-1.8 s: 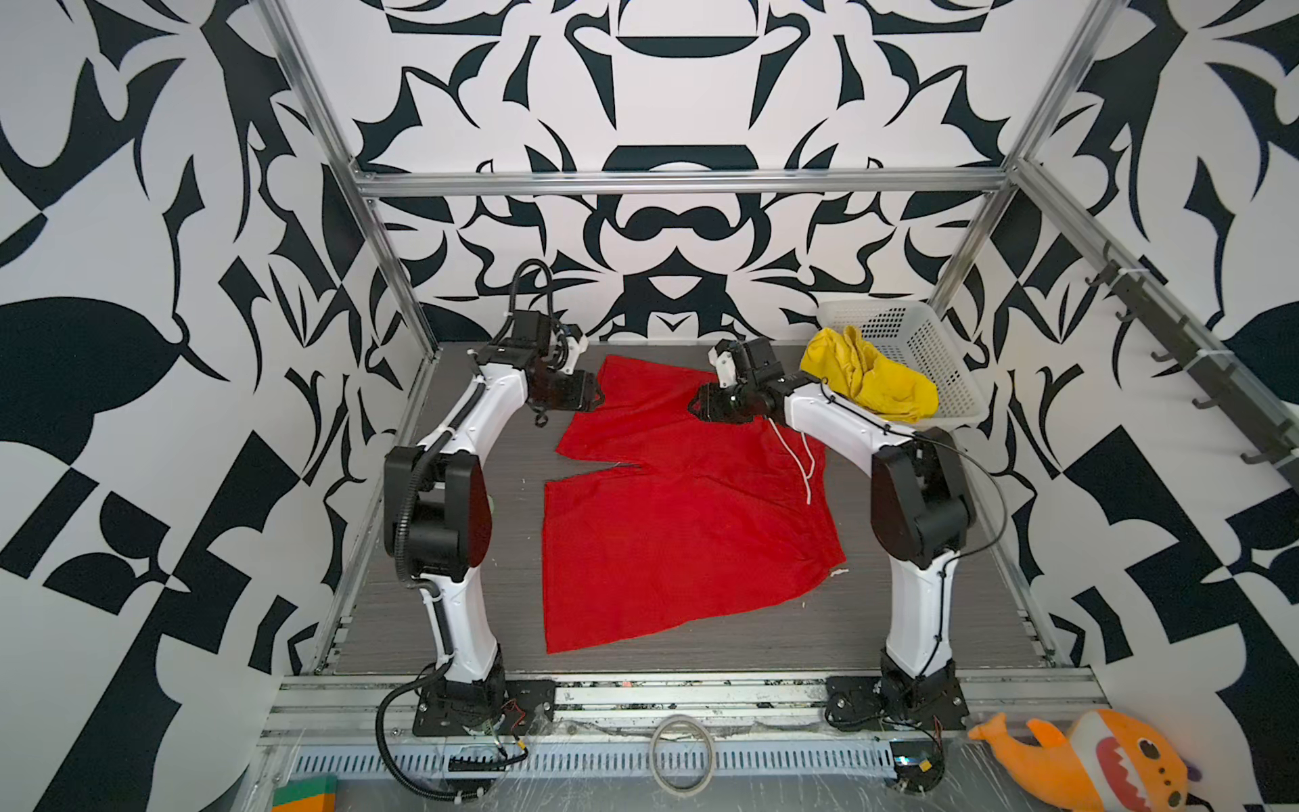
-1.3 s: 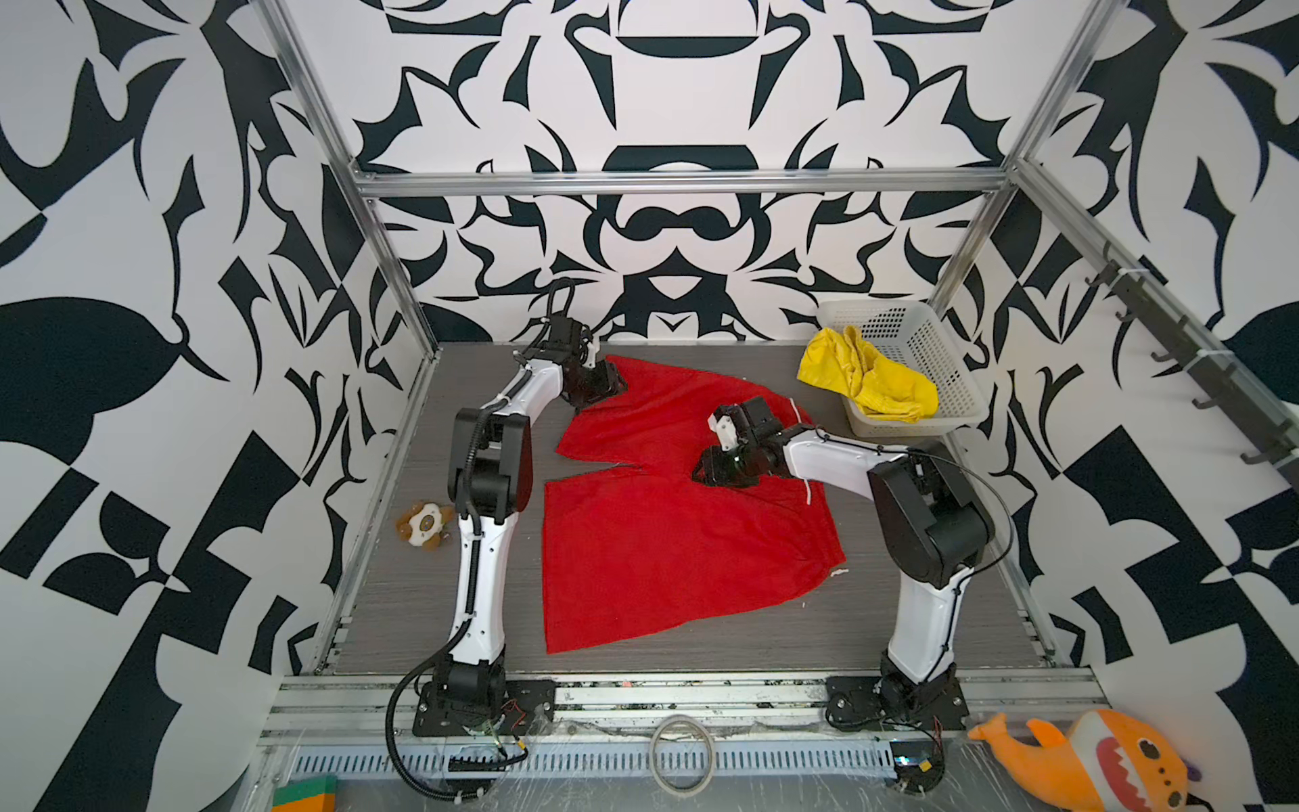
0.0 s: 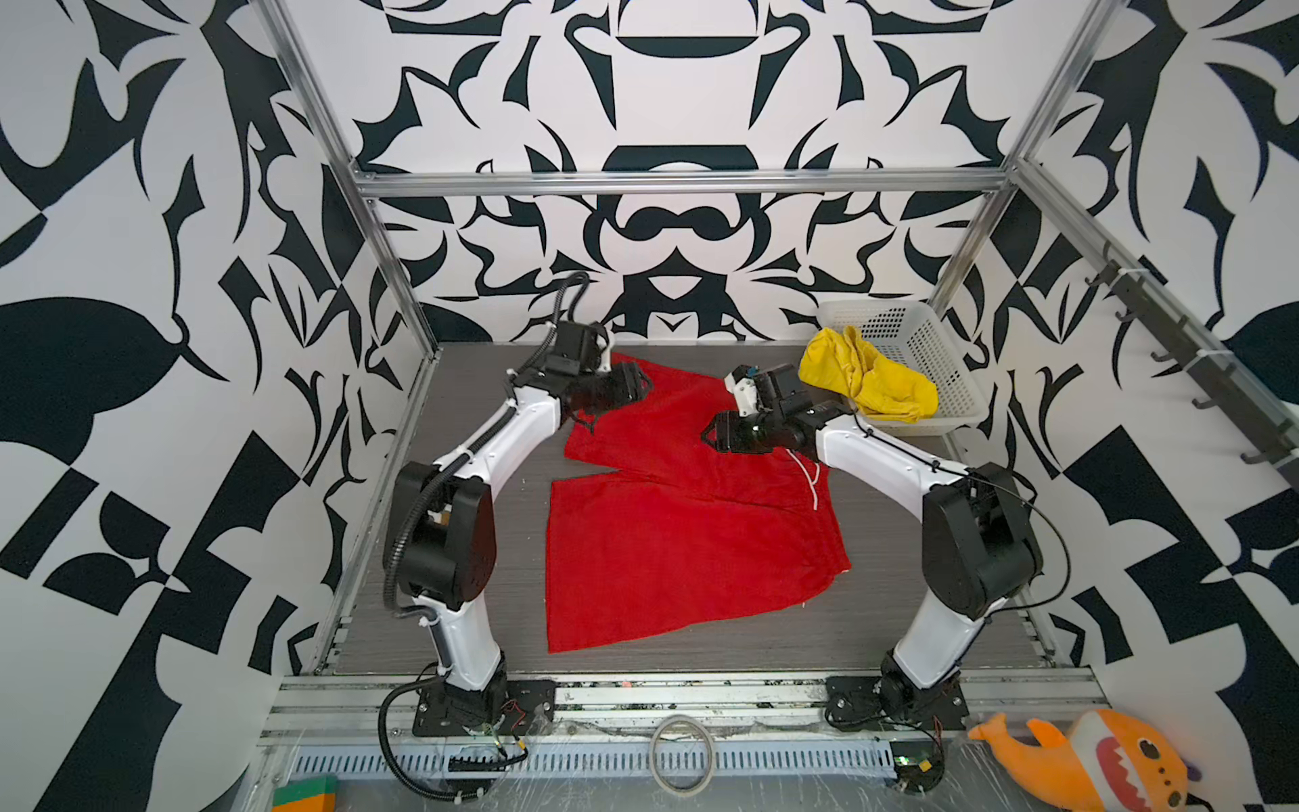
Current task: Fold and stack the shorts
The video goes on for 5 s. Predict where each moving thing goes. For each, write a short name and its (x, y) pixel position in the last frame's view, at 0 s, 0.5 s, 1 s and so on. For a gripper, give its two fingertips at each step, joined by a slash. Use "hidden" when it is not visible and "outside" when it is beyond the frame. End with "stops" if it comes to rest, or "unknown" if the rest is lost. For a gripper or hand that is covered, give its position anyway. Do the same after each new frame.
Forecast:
red shorts: (684, 505) (684, 505) (674, 501) (649, 479) (647, 477) (647, 477) (643, 477) (654, 478) (660, 479) stops
robot's left gripper: (619, 387)/(644, 378) (599, 491)/(627, 480) (563, 490)/(589, 475) (539, 437)/(565, 423) (554, 492)/(582, 478) (553, 500)/(579, 484) (548, 506)/(574, 486) (509, 557)/(528, 525) (505, 612)/(518, 582) (511, 621)/(521, 596) (513, 604)/(513, 604)
robot's right gripper: (702, 436)/(722, 438) (746, 483)/(768, 488) (727, 491)/(748, 496) (713, 464)/(735, 469) (801, 525)/(819, 542) (782, 530)/(795, 549) (776, 537)/(778, 539) (789, 542)/(789, 542) stops

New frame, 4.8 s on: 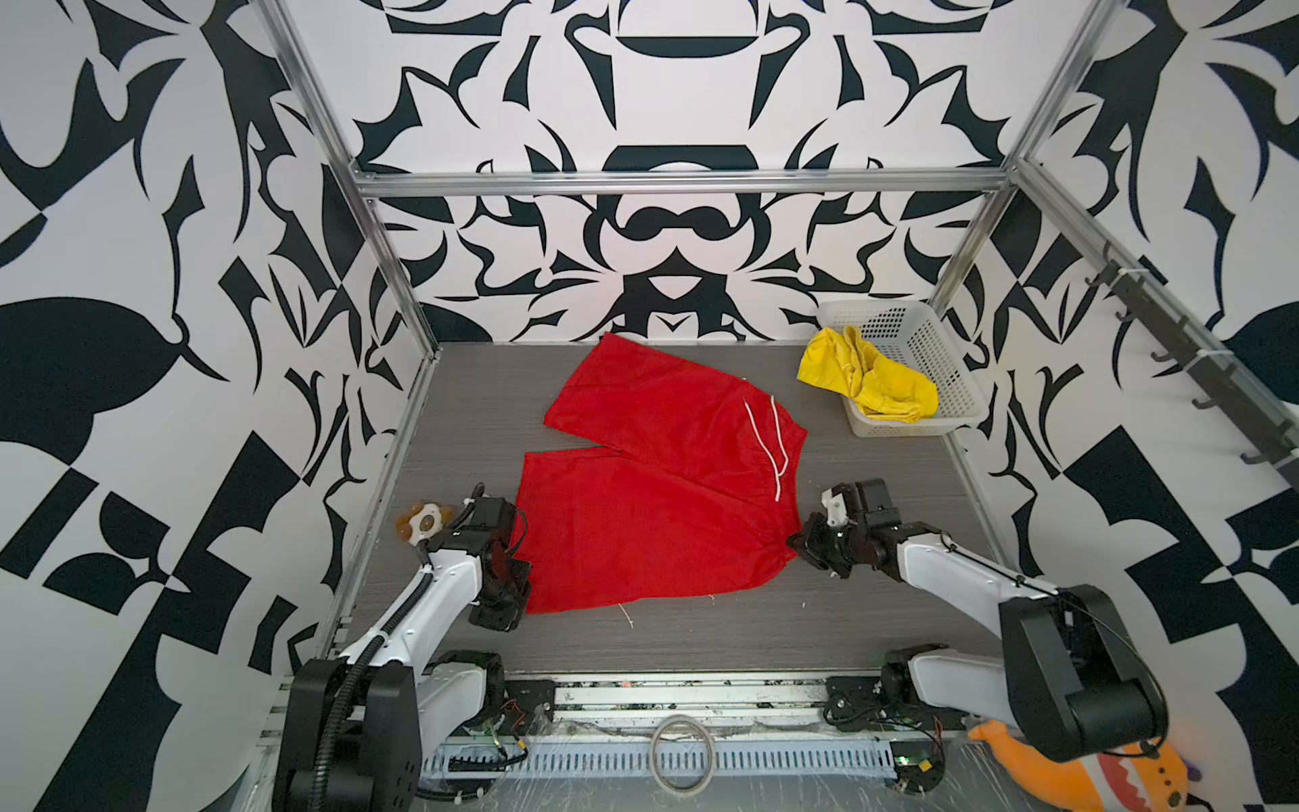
red shorts: (662, 481) (671, 485) (682, 464) (666, 436) (664, 427) (666, 423) (673, 425) (678, 428) (682, 434) (688, 437) (693, 440)
robot's left gripper: (515, 610)/(517, 604) (497, 583)/(497, 582) (483, 468)/(483, 468) (509, 373)/(509, 373) (528, 324)/(528, 324) (553, 307)/(553, 307) (574, 299)/(574, 299) (588, 294)/(588, 294) (612, 309)/(612, 309) (599, 331)/(628, 331) (595, 396)/(618, 391)
robot's right gripper: (789, 547)/(789, 547) (795, 568)/(795, 568) (800, 548)/(801, 548) (811, 502)/(812, 502) (814, 484)/(815, 485) (812, 483)/(812, 483) (811, 479)/(811, 479) (810, 473)/(811, 474) (809, 480)/(810, 481) (844, 449)/(868, 468) (761, 465)/(785, 475)

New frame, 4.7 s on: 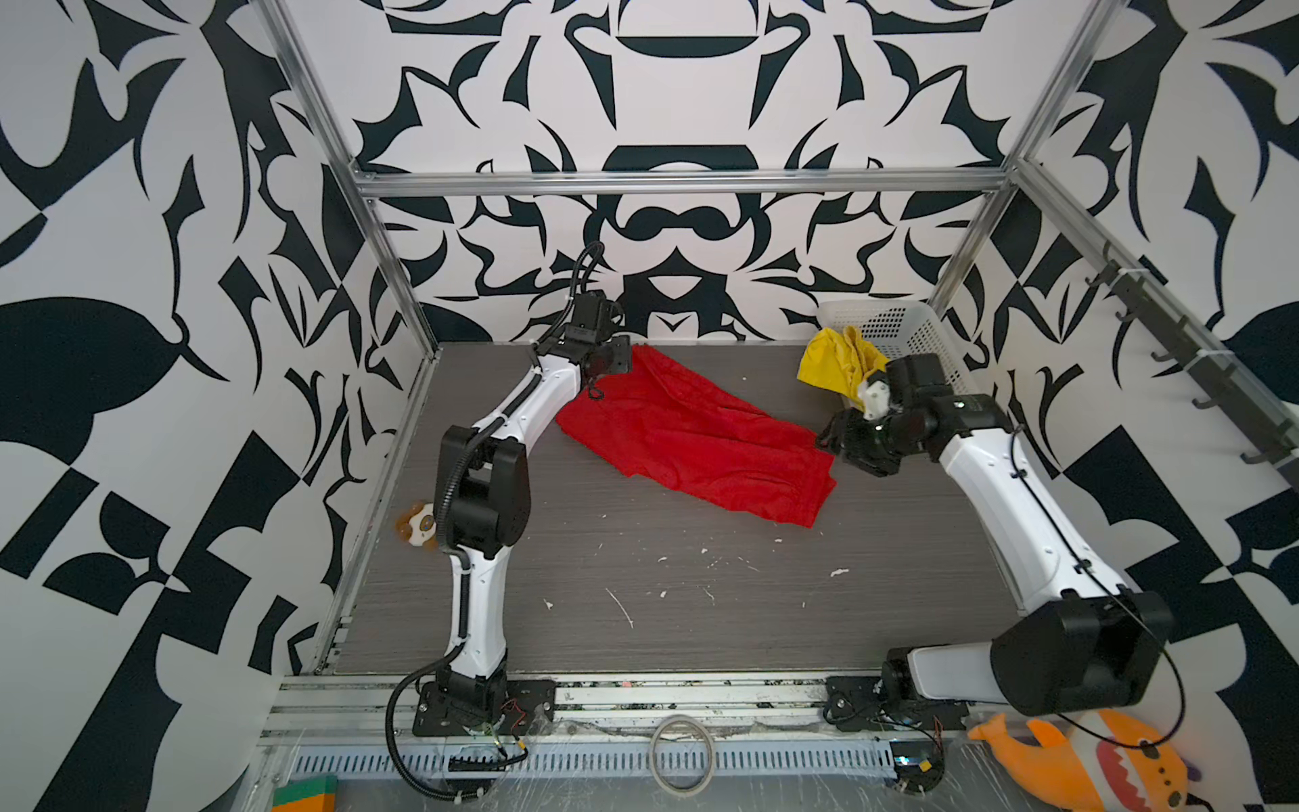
red shorts: (690, 438) (692, 445) (680, 467) (680, 467) (680, 468) (680, 471) (684, 479) stops
robot's left gripper: (595, 348)/(624, 346) (590, 425)/(611, 418) (564, 476)/(591, 466) (565, 467)/(592, 458) (566, 474)/(592, 465) stops
robot's right gripper: (818, 444)/(844, 457) (758, 482)/(781, 492) (785, 480)/(812, 493) (808, 484)/(829, 500) (799, 488)/(807, 495) (808, 499)/(808, 500) (810, 511)/(828, 527) (794, 483)/(825, 483) (785, 493)/(814, 488) (796, 489)/(796, 490) (802, 521)/(802, 521)

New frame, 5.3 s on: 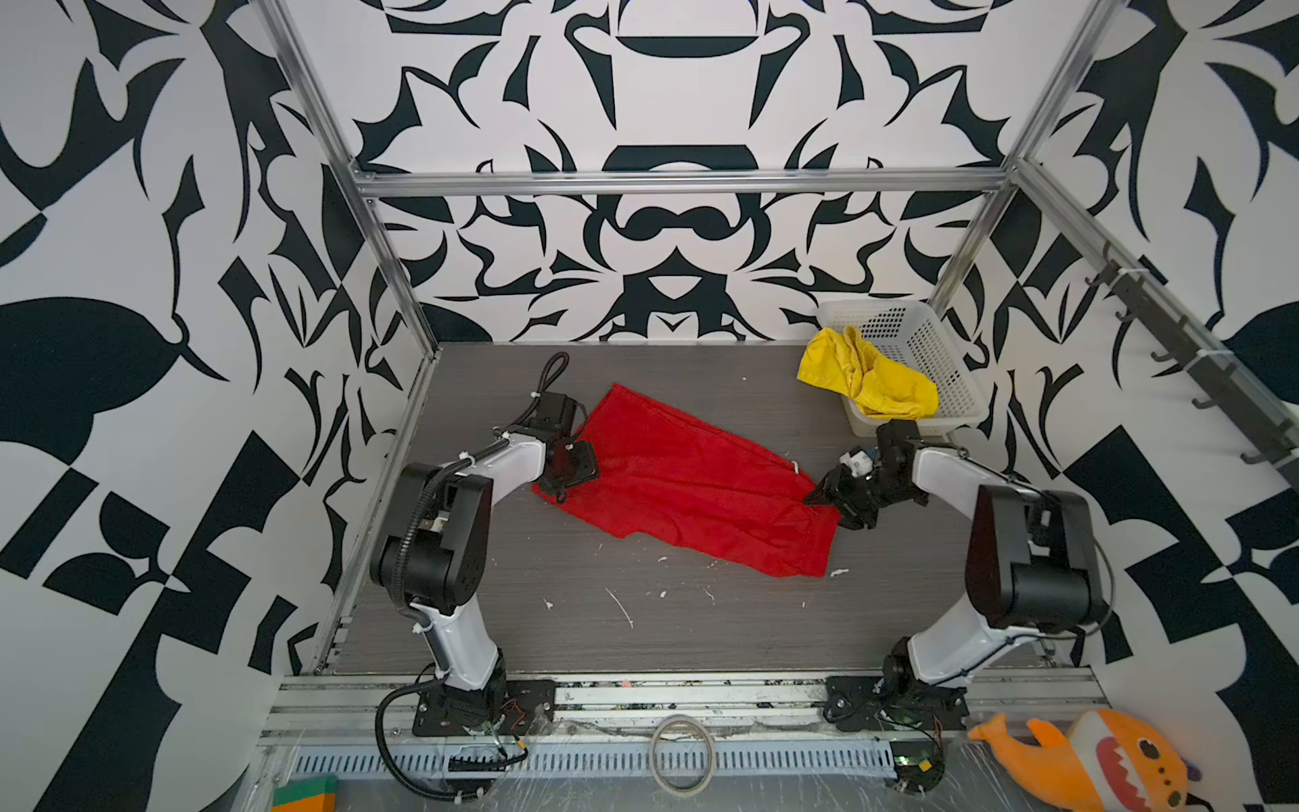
red shorts: (688, 483) (688, 483) (689, 485) (690, 486) (690, 487) (685, 489) (661, 504) stops
robot's left gripper: (565, 476)/(593, 466) (603, 419)/(628, 410) (625, 410)/(647, 401) (621, 385)/(640, 375) (610, 387)/(632, 376) (600, 459)/(622, 447) (563, 500)/(589, 487) (634, 437)/(669, 445) (779, 508)/(796, 544) (789, 528)/(798, 570) (785, 538)/(790, 554)
robot's right gripper: (804, 502)/(819, 518) (790, 478)/(810, 485) (756, 532)/(775, 539) (760, 542)/(781, 549) (756, 488)/(780, 496) (742, 510)/(765, 518) (711, 518)/(735, 522) (796, 457)/(818, 470) (844, 499)/(855, 522) (841, 504)/(851, 528) (826, 510)/(838, 543)

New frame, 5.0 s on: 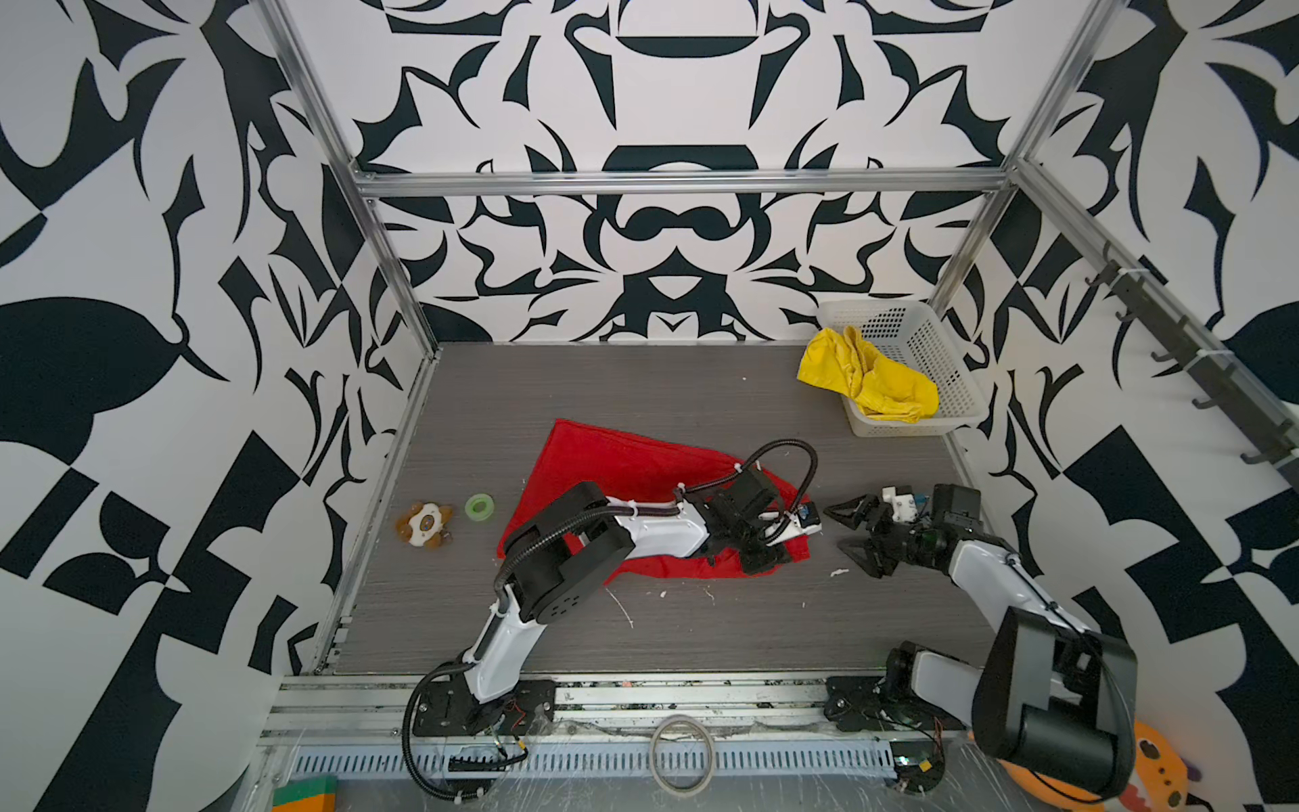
red shorts: (654, 507) (672, 507) (689, 507) (711, 502) (730, 492) (717, 494) (703, 496) (692, 497) (690, 495) (678, 489) (603, 451)
robot's left gripper: (785, 538)/(790, 554) (797, 529)/(803, 545) (785, 502)/(806, 536) (680, 444)/(713, 452) (619, 477)/(648, 468) (623, 499)/(639, 491) (599, 495)/(622, 481) (594, 492)/(615, 470) (606, 508)/(624, 485) (628, 501)/(634, 493) (572, 434)/(578, 432)
robot's right gripper: (825, 510)/(837, 543) (783, 506)/(795, 539) (797, 509)/(802, 516) (833, 477)/(837, 480) (825, 441)/(830, 441) (737, 437)/(742, 436) (643, 485)/(669, 481) (688, 450)/(701, 453) (675, 503)/(679, 505) (651, 503)/(655, 504) (663, 482)/(677, 485)

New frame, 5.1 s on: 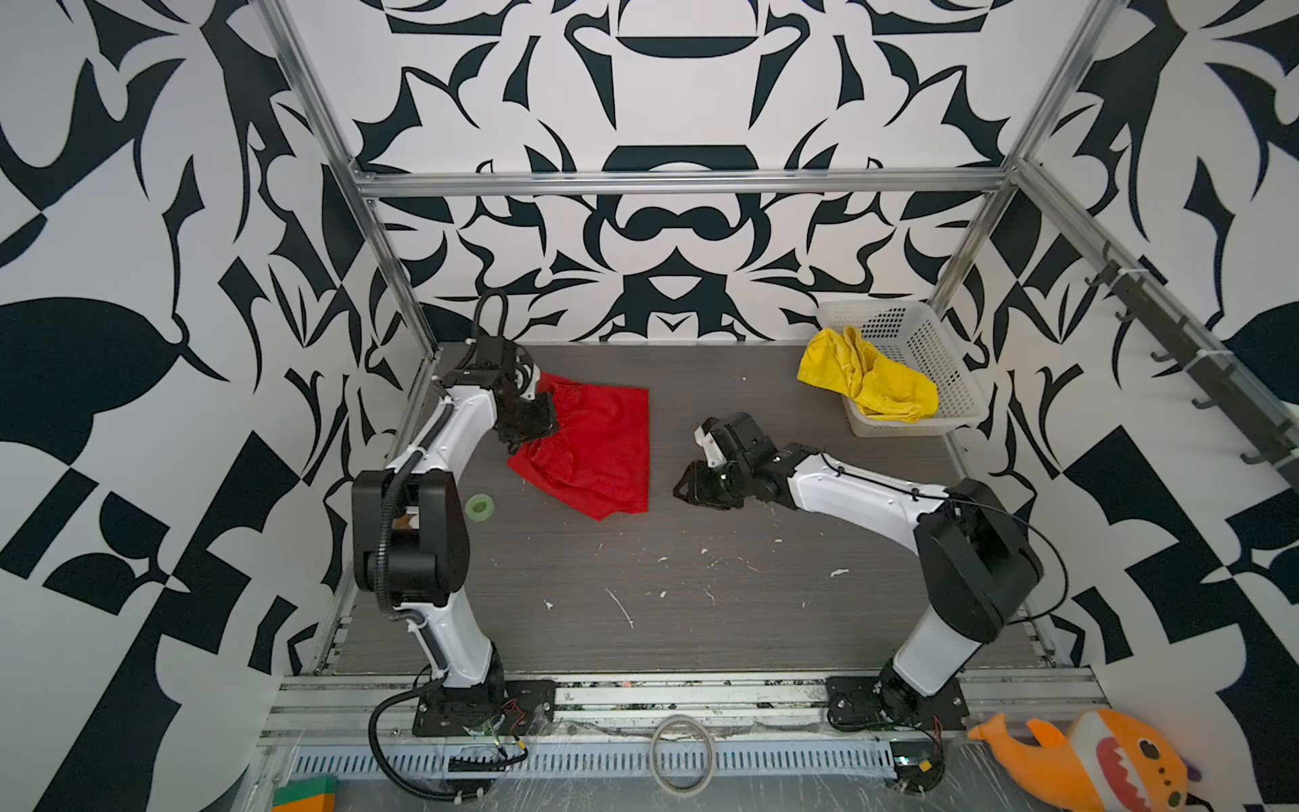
red shorts: (585, 443) (534, 422) (534, 422) (520, 421) (502, 403) (493, 380) stops
yellow shorts: (867, 376) (867, 376) (867, 376) (867, 376) (867, 376) (867, 376) (867, 376) (867, 376) (867, 376) (878, 345) (889, 315)
robot's left gripper: (547, 427)/(554, 425) (448, 365)/(494, 367) (501, 420)/(550, 422) (505, 439)/(550, 435) (470, 418)/(513, 407) (479, 390)/(521, 381) (482, 340)/(532, 330) (525, 473)/(573, 461) (529, 470)/(576, 456) (537, 465)/(584, 451) (541, 447)/(587, 434)
robot's right gripper: (674, 493)/(689, 495) (700, 514)/(716, 516) (699, 511)/(716, 515) (700, 515)/(717, 518) (700, 515)/(718, 518) (698, 509)/(715, 513) (712, 461)/(732, 465) (838, 359)/(870, 366) (848, 372)/(877, 379) (866, 363)/(867, 363) (923, 263)/(923, 264)

